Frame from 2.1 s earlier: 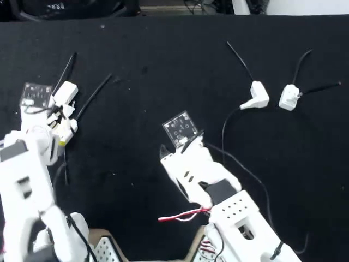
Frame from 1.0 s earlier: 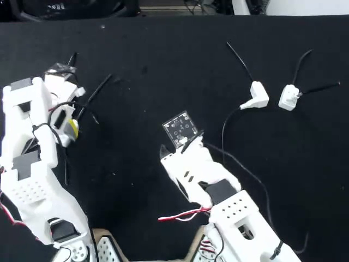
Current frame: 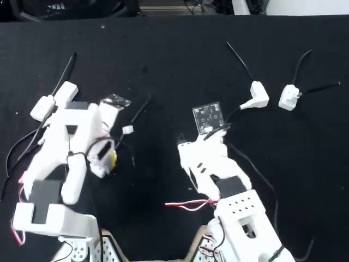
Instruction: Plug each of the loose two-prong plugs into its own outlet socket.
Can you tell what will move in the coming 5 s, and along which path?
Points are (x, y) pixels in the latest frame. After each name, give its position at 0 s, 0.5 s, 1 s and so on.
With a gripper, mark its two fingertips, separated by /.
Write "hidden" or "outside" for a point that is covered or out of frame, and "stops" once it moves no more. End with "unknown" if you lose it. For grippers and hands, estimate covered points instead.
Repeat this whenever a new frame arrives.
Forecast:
white outlet socket with black cord: (104, 163) (107, 166) (111, 168) (108, 164) (109, 165) (117, 171) (126, 170) (137, 162) (145, 155) (148, 156) (163, 163)
left gripper: (112, 166)/(98, 158) (104, 159)/(85, 152) (116, 168)/(98, 159) (101, 156)/(82, 151) (100, 157)/(81, 151) (115, 167)/(97, 159) (128, 170)/(111, 161) (140, 165)/(125, 156) (144, 157)/(130, 149) (127, 143)/(111, 139) (147, 154)/(132, 148)
right gripper: (181, 133)/(185, 135) (180, 132)/(184, 134) (193, 127)/(197, 129) (193, 127)/(197, 129) (193, 127)/(197, 129) (193, 127)/(197, 129) (193, 127)/(197, 129) (193, 127)/(197, 129) (193, 127)/(197, 129) (191, 127)/(196, 129) (183, 130)/(188, 132)

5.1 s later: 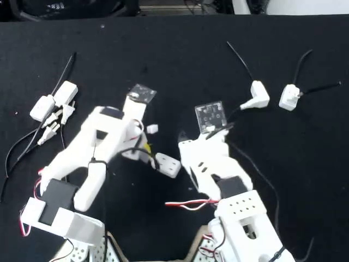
white outlet socket with black cord: (166, 165) (166, 165) (167, 150) (148, 147) (140, 148) (137, 152) (154, 147) (165, 143) (159, 142) (156, 142) (153, 141)
left gripper: (151, 156)/(136, 150) (155, 172)/(145, 160) (177, 155)/(165, 147) (161, 149)/(141, 142) (151, 146)/(133, 141) (132, 146)/(109, 140) (146, 146)/(130, 142) (160, 138)/(146, 136) (150, 138)/(135, 136) (152, 138)/(135, 134) (160, 139)/(142, 134)
right gripper: (182, 130)/(186, 133) (212, 120)/(216, 122) (217, 117)/(221, 119) stops

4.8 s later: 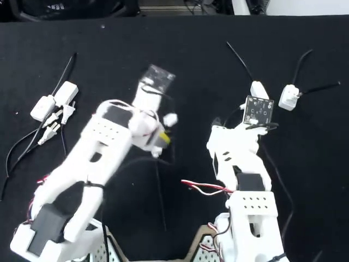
white outlet socket with black cord: (156, 142) (147, 139) (142, 144) (136, 145) (130, 142) (129, 140) (129, 139) (131, 139) (137, 146) (142, 152) (146, 146)
left gripper: (169, 144)/(149, 136) (146, 132)/(133, 130) (153, 145)/(134, 141) (148, 149)/(126, 144) (125, 139)/(105, 138) (128, 138)/(108, 135) (138, 138)/(117, 134) (145, 140)/(124, 135) (143, 151)/(125, 142) (141, 162)/(127, 150) (136, 155)/(124, 147)

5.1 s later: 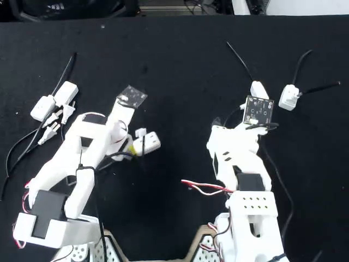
white outlet socket with black cord: (146, 144) (149, 134) stops
white two-prong plug with black cord: (49, 134) (49, 134) hidden hidden (49, 134) (49, 134) hidden hidden (168, 153) (163, 156) (162, 156)
left gripper: (135, 153)/(123, 146) (135, 142)/(119, 136) (70, 129)/(50, 128) (64, 132)/(47, 130) (59, 133)/(44, 132) (55, 133)/(46, 131) (84, 123)/(76, 122) (139, 142)/(132, 139) (157, 152)/(150, 149) (137, 149)/(129, 148) (133, 148)/(125, 147)
right gripper: (216, 117)/(220, 119) (216, 117)/(220, 119) (216, 117)/(220, 119) (216, 117)/(220, 119) (216, 117)/(220, 119) (216, 117)/(220, 119) (216, 117)/(220, 119) (215, 117)/(219, 119) (204, 120)/(209, 122) (172, 131)/(177, 133) (164, 144)/(174, 145)

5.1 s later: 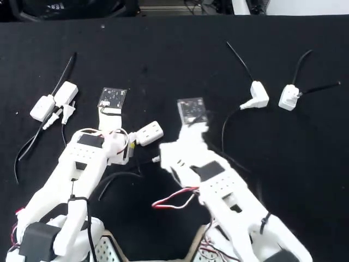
white two-prong plug with black cord: (162, 156) hidden hidden hidden (172, 148) (203, 119) hidden hidden hidden hidden hidden
left gripper: (133, 148)/(125, 147) (126, 147)/(117, 146) (120, 145)/(111, 145) stops
right gripper: (164, 146)/(174, 147) (157, 151)/(173, 152) (156, 155)/(171, 156) (159, 155)/(170, 157) (169, 146)/(178, 148) (200, 121)/(207, 122) (195, 147)/(196, 139) (191, 164)/(194, 156) (189, 176)/(192, 169) (190, 171)/(193, 164) (190, 167)/(195, 160)

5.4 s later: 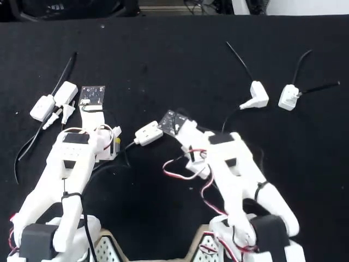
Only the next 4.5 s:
left gripper: (118, 145)/(110, 145) (118, 145)/(110, 145) (118, 145)/(110, 145) (117, 145)/(108, 144) (117, 142)/(104, 141) (121, 135)/(103, 135) (124, 132)/(104, 132) stops
right gripper: (191, 163)/(196, 156) (186, 162)/(191, 156) (185, 162)/(190, 156) (175, 157)/(181, 151) (155, 153)/(161, 148) (140, 163)/(145, 157) (133, 168)/(138, 162) (132, 165)/(137, 158) (132, 163)/(137, 155) (132, 163)/(137, 155)

